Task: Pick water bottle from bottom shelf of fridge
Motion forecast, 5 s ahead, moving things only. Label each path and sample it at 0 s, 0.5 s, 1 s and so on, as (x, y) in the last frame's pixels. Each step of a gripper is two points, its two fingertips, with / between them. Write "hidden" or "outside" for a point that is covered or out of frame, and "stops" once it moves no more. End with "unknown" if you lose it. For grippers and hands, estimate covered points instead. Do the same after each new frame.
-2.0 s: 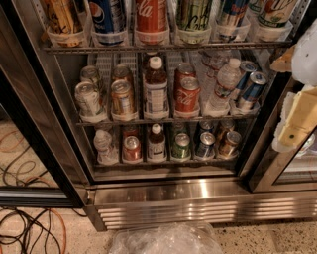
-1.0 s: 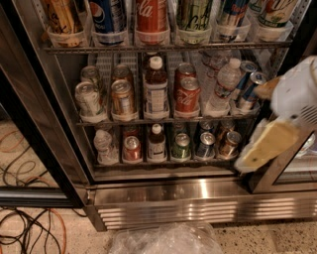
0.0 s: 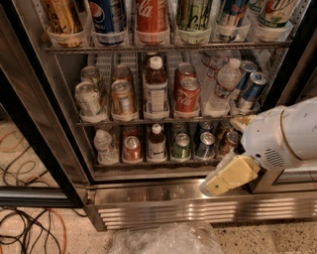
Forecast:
robot gripper with yellow fingers: (201, 190)/(231, 121) (191, 196)/(226, 130) (168, 221)/(211, 156) (147, 236)/(191, 174) (145, 231)/(191, 170) (146, 217)/(193, 161) (148, 203)/(196, 152) (142, 202)/(187, 148) (137, 202)/(179, 149) (132, 201)/(175, 148) (118, 192)/(165, 143)

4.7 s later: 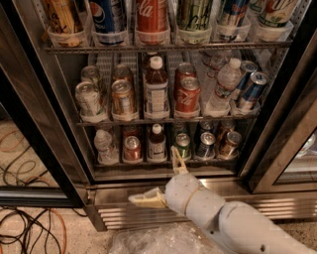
robot gripper with yellow fingers: (129, 199)/(173, 147) (113, 189)/(160, 140) (108, 187)/(158, 142) (107, 189)/(157, 148) (102, 193)/(153, 155) (96, 197)/(148, 160) (93, 198)/(143, 160) (90, 199)/(139, 161) (92, 196)/(139, 161) (95, 193)/(140, 159) (93, 194)/(138, 160)

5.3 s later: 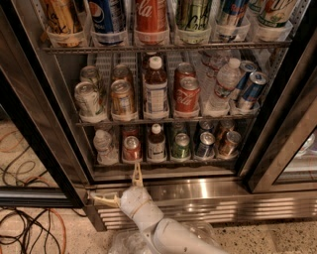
robot gripper with yellow fingers: (91, 195)/(137, 163) (85, 191)/(132, 159) (83, 190)/(131, 158) (89, 181)/(122, 160) (94, 175)/(118, 162) (93, 172)/(119, 158) (92, 170)/(120, 154) (92, 165)/(119, 150) (90, 161)/(116, 146) (88, 155)/(114, 141) (87, 151)/(113, 138)

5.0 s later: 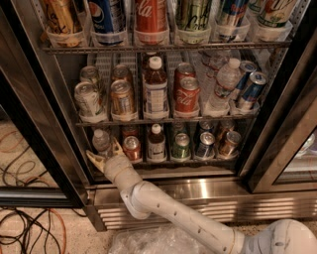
clear plastic water bottle: (104, 145) (103, 145) (103, 146) (104, 146) (104, 145) (103, 145) (102, 145) (104, 149) (106, 154) (114, 162) (124, 170)
robot gripper with yellow fingers: (87, 151)/(113, 138) (92, 150)/(112, 139) (93, 150)/(110, 139) (93, 149)/(111, 139) (93, 148)/(111, 137) (92, 148)/(110, 137) (91, 147)/(109, 136) (93, 152)/(111, 140) (95, 159)/(112, 144) (104, 170)/(121, 153) (113, 179)/(132, 161)

